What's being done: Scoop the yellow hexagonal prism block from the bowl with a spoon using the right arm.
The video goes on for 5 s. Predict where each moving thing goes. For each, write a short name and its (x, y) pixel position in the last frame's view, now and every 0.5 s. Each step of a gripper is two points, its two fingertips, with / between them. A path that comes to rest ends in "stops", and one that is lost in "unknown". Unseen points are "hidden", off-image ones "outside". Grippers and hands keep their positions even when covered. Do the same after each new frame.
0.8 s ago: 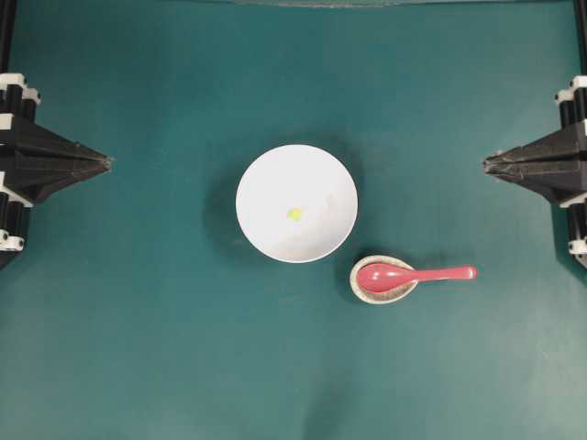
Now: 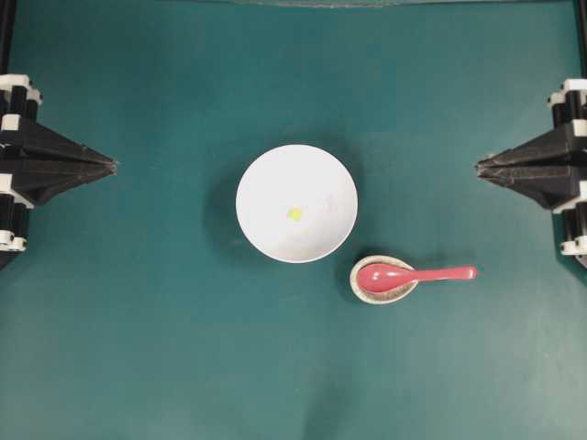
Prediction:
red spoon: (413, 276) (413, 276) (413, 276) (413, 276) (413, 276) (413, 276) (413, 276) (412, 274) (407, 259) (381, 215) (357, 191)
right gripper: (476, 166)/(476, 173) (440, 175)/(442, 213) (422, 216)/(425, 250) (419, 241)/(422, 274) (416, 266)/(420, 297) (417, 263)/(420, 293) (417, 265)/(420, 288) (418, 267)/(420, 283) (416, 249)/(419, 268) (397, 202)/(396, 222) (378, 175)/(375, 193)

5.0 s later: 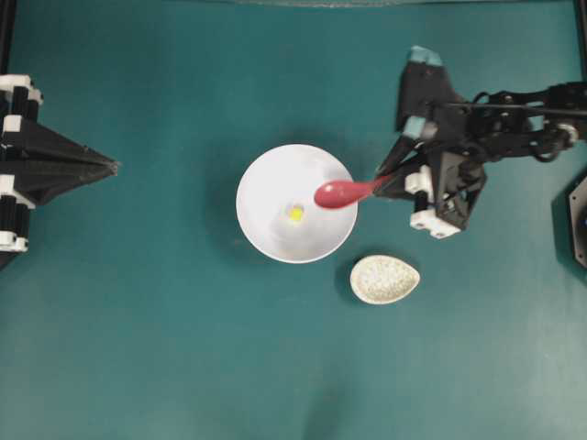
red spoon: (357, 191) (339, 199) (335, 204) (325, 204) (311, 201) (299, 198) (291, 196) (294, 189) (306, 183) (328, 169) (338, 166)
yellow hexagonal block: (294, 214) (294, 214) (294, 214) (288, 211) (273, 206) (262, 203) (254, 200) (258, 193) (265, 184) (287, 170) (297, 167)
right gripper: (377, 175)/(374, 193) (357, 184)/(355, 200) (353, 190)/(351, 205) (341, 192)/(340, 205) (327, 190)/(325, 204) (314, 187)/(312, 201) (306, 185)/(303, 199) (307, 179)/(304, 194) (316, 173)/(314, 189) (340, 159)/(339, 179) (351, 155)/(350, 177)

